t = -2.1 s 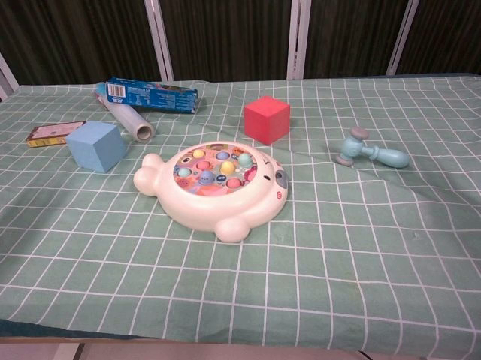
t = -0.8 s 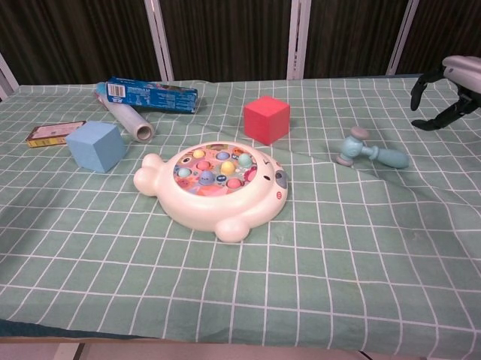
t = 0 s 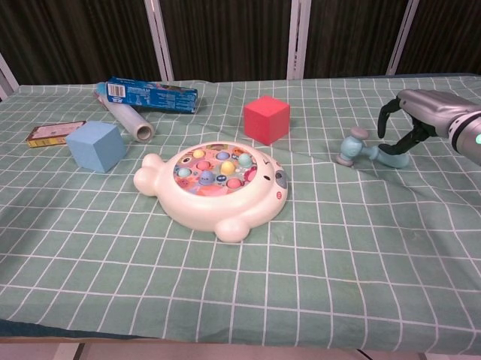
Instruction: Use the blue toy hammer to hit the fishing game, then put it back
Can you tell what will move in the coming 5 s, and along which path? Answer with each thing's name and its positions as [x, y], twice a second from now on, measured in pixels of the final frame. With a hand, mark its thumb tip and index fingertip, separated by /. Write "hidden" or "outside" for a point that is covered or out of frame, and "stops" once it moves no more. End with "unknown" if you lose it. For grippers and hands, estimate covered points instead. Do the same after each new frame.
blue toy hammer: [370, 151] [370, 151] [370, 151] [370, 151] [370, 151] [371, 151] [371, 151] [371, 152] [371, 153] [369, 153] [362, 133]
right robot hand: [380, 146]/[381, 137] [371, 150]/[373, 140] [366, 151]/[368, 142] [364, 155]/[366, 144] [363, 155]/[366, 145] [364, 155]/[367, 145] [364, 156]/[367, 145] [363, 157]/[366, 145] [362, 157]/[366, 146] [360, 157]/[365, 146] [353, 138]/[359, 126]

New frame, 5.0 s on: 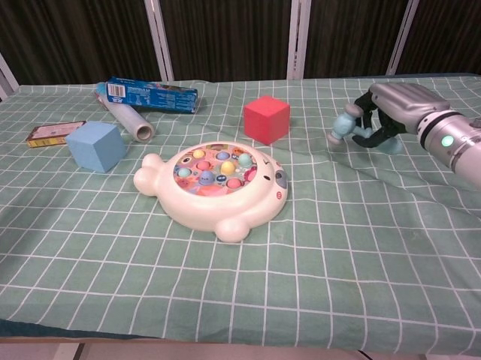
blue toy hammer: [362, 133] [314, 116] [259, 119] [228, 138] [226, 151] [236, 145] [250, 135] [260, 132] [273, 128] [330, 112] [390, 128]
right robot hand: [353, 138]/[359, 126] [306, 123]/[309, 109] [251, 129]/[247, 113] [224, 149]/[217, 132] [223, 162]/[216, 145] [234, 155]/[227, 139] [248, 145]/[240, 128] [257, 141]/[251, 125] [269, 138]/[265, 121] [321, 121]/[322, 105] [381, 135]/[385, 121]

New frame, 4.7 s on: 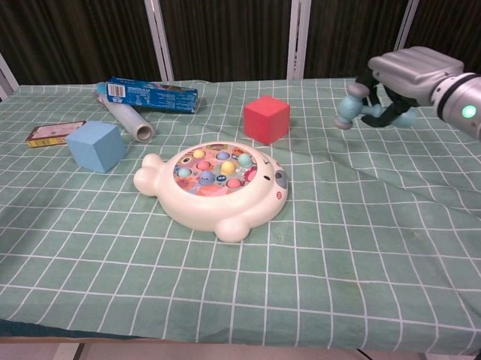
blue toy hammer: [371, 112] [403, 139] [402, 151] [403, 157] [410, 159] [412, 161] [414, 161] [415, 158] [414, 154] [413, 151] [412, 150]
right robot hand: [362, 119]/[365, 104] [394, 145]/[397, 131] [393, 157]/[397, 143] [395, 164]/[396, 149] [402, 168]/[400, 152] [403, 169]/[401, 153] [405, 170]/[402, 153] [403, 167]/[400, 150] [401, 163]/[399, 144] [402, 159]/[402, 138] [404, 157]/[404, 135]

